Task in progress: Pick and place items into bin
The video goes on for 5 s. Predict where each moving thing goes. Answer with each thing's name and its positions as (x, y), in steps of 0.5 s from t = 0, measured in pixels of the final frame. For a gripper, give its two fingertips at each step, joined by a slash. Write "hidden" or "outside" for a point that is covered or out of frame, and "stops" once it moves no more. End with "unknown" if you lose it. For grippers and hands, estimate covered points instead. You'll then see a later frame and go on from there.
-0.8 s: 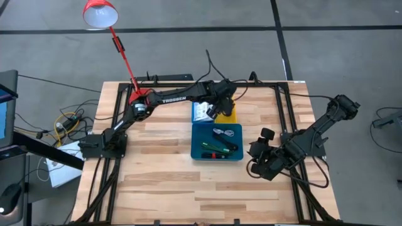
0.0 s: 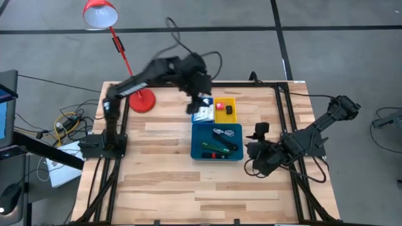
robot's left gripper: (211, 96)/(210, 106) (202, 79)/(201, 90) (184, 62)/(186, 69) (171, 90)/(171, 98) (166, 106)/(165, 115) (168, 111)/(168, 121) (170, 118)/(168, 129) (170, 118)/(169, 128) (161, 125)/(158, 135) (155, 140)/(149, 150) (160, 135)/(158, 144)
robot's right gripper: (246, 144)/(246, 137) (237, 160)/(235, 153) (248, 166)/(244, 159) (256, 148)/(252, 140) (271, 139)/(267, 132) (261, 140)/(258, 134) (258, 143)/(254, 137) (260, 150)/(256, 143) stops

